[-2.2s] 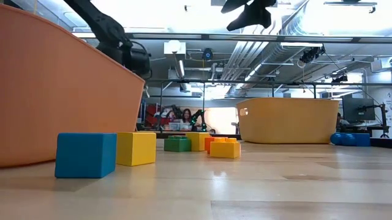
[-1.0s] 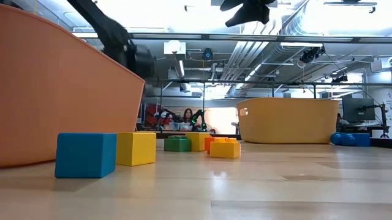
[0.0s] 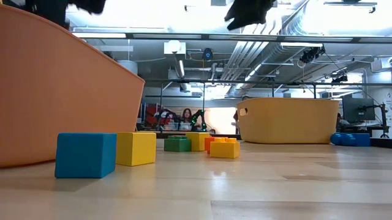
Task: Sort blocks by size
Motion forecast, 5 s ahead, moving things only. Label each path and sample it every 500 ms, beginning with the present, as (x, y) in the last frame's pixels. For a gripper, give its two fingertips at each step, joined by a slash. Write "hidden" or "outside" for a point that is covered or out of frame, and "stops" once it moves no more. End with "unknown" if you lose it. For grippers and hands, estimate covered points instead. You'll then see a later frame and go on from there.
yellow toy brick: (225, 149) (225, 149) (225, 149) (225, 149) (223, 145) (204, 111) (153, 41) hidden hidden hidden hidden
robot's left gripper: (57, 55)/(60, 31) (114, 15)/outside (116, 3)/outside (113, 6)/outside (109, 10)/outside (111, 10)/outside (114, 12)/outside (118, 6)/outside (126, 11)/outside (183, 75)/(197, 57) (189, 130)/(209, 125)
robot's right gripper: (224, 21)/(228, 30) (235, 1)/(231, 23) (253, 97)/(239, 103) (216, 125)/(224, 128) (221, 161)/(231, 156) (209, 104)/(212, 104) (136, 29)/(140, 35) (115, 33)/(125, 47) (205, 49)/(207, 60) (264, 47)/(276, 71) (271, 39)/(280, 64)

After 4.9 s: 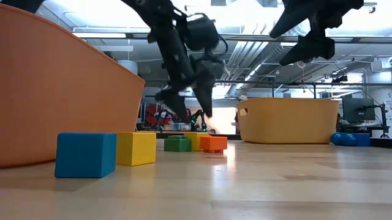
red toy brick: hidden hidden hidden (192, 89) (134, 45) hidden hidden hidden hidden hidden hidden
salmon-orange plastic bin: (64, 92) (64, 92) (64, 92) (64, 92) (64, 92) (64, 92) (64, 92) (60, 93) (52, 94) stops
robot's left gripper: (188, 123)/(208, 117) (186, 143)/(205, 143) (183, 145)/(197, 147) (192, 117)/(197, 116) (142, 37)/(146, 34) (73, 56)/(80, 48) (172, 23)/(170, 5) (152, 69)/(152, 69) (118, 87)/(118, 87) (137, 62)/(137, 62) (158, 109)/(161, 106)
robot's right gripper: (271, 38)/(280, 64) (272, 40)/(280, 65) (271, 43)/(280, 66) (269, 44)/(278, 65) stops

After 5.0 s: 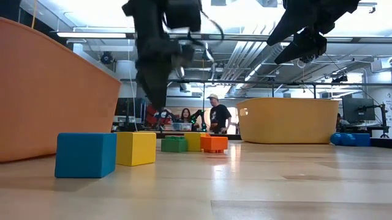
yellow block: hidden hidden hidden hidden (176, 87) (90, 12) hidden hidden hidden hidden hidden
yellow cube: (134, 149) (134, 149) (134, 149) (134, 149) (134, 149) (134, 149) (134, 149) (134, 149) (136, 148) (145, 145) (138, 124)
robot's left gripper: (158, 109)/(161, 106) (145, 129)/(153, 128) (145, 134)/(152, 136) (138, 144)/(141, 148) (171, 96)/(174, 95) (98, 20)/(100, 15) (39, 42)/(45, 15) (175, 52)/(157, 42) (167, 129)/(131, 131) (165, 144)/(147, 148) (182, 103)/(178, 101)

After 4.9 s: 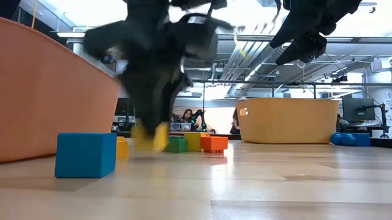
yellow cube: (149, 136) (92, 76) (57, 40) hidden hidden hidden hidden hidden hidden hidden hidden
yellow toy brick: hidden hidden hidden hidden hidden hidden hidden (278, 85) (208, 59) (123, 34) hidden
robot's left gripper: (163, 136)/(157, 137) (143, 35)/(145, 31) (48, 58)/(52, 49) (88, 64)/(101, 50) (105, 67)/(119, 56) (106, 67)/(115, 57) (106, 58)/(112, 45) (104, 27)/(113, 7) (120, 14)/outside (128, 2)/outside (128, 2)/outside
robot's right gripper: (271, 47)/(277, 64) (272, 48)/(277, 65) (281, 42)/(281, 64) outside outside outside outside (372, 130)/(381, 129) (157, 28)/(164, 37) (112, 23)/(119, 35) (69, 7)/(88, 37)

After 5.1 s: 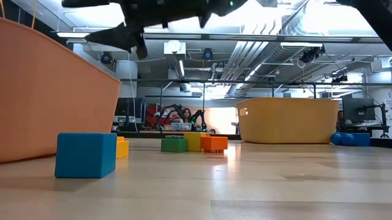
orange toy brick: (214, 144) (214, 144) (214, 144) (214, 144) (215, 144) (200, 130) (152, 86) (111, 49) hidden hidden hidden
robot's right gripper: (65, 2)/(86, 35) (176, 64)/(178, 78) (212, 101)/(232, 117) (196, 133)/(222, 135) (202, 142)/(224, 142) (208, 152)/(223, 151) (166, 65)/(174, 72) (99, 34)/(108, 52) (103, 27)/(116, 58) (200, 118)/(204, 123) (185, 127)/(193, 127)

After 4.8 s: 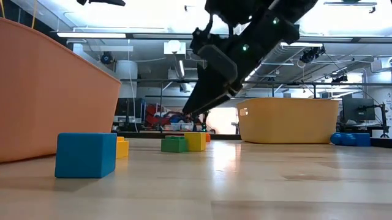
green toy brick: (174, 144) (174, 144) (163, 146) stops
yellow cube: (195, 142) (195, 142) (190, 114) hidden hidden hidden hidden hidden hidden hidden hidden
orange toy brick: hidden hidden (193, 124) (191, 130) (189, 137) (188, 142) (188, 142) (188, 142) (189, 142) (169, 110) (109, 50)
robot's left gripper: (126, 4)/outside (126, 4)/outside (127, 3)/outside (127, 3)/outside (126, 4)/outside (127, 3)/outside (137, 19)/outside (144, 54)/(152, 33) (142, 46)/(146, 23) (139, 50)/(147, 28) (137, 52)/(147, 30)
robot's right gripper: (184, 114)/(193, 116) (188, 138)/(195, 137) (188, 111)/(192, 112) (121, 18)/(127, 26) (62, 14)/(81, 37) (185, 82)/(184, 89) (181, 103)/(196, 111) (176, 112)/(194, 120) (178, 142)/(197, 146) (180, 134)/(188, 136) (101, 27)/(109, 38)

